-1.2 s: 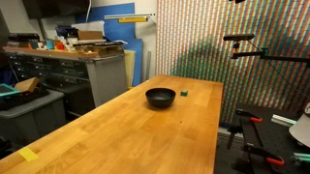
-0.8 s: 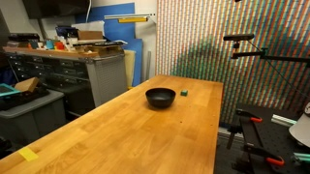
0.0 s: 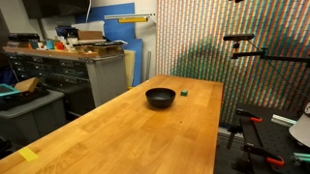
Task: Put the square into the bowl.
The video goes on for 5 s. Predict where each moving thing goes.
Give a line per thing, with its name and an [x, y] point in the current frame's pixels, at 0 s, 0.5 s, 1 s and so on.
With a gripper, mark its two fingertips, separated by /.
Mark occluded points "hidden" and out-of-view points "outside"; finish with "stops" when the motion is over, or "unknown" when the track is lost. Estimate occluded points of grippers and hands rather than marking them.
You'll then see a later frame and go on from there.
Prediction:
gripper: outside/[239, 2] [225, 17]/[228, 21] [218, 39]/[216, 44] [216, 54]/[212, 61] [212, 67]/[207, 72] [204, 79]/[199, 85] [196, 86]/[192, 93] [189, 89]/[185, 96] [186, 90]/[183, 95] [186, 90]/[184, 94] [187, 90]/[185, 94]

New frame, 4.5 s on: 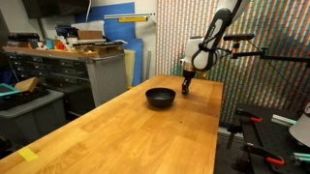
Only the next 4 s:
small green cube: [185, 92] [182, 87] [179, 83] [170, 81] [161, 87] hidden hidden hidden hidden
gripper: [186, 90]/[184, 94] [187, 90]/[185, 93] [180, 81]/[178, 85] [170, 80]/[169, 83] [162, 85]/[161, 88] [159, 96]/[158, 100] [162, 99]/[160, 105] [160, 85]/[156, 93] [161, 73]/[157, 81]

